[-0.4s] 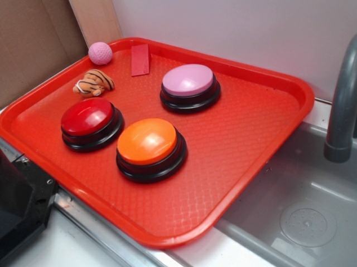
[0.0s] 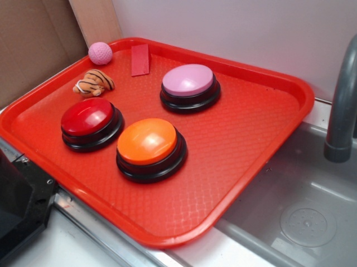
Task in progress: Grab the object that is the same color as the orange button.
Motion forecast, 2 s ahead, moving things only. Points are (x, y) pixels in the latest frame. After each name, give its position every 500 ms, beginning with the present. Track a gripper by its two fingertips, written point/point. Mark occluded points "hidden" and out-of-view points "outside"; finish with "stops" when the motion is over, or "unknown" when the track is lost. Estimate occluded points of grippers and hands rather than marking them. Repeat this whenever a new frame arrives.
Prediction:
robot's right gripper: outside outside (35, 6)/outside (60, 53)/(99, 46) (76, 80)/(111, 74)

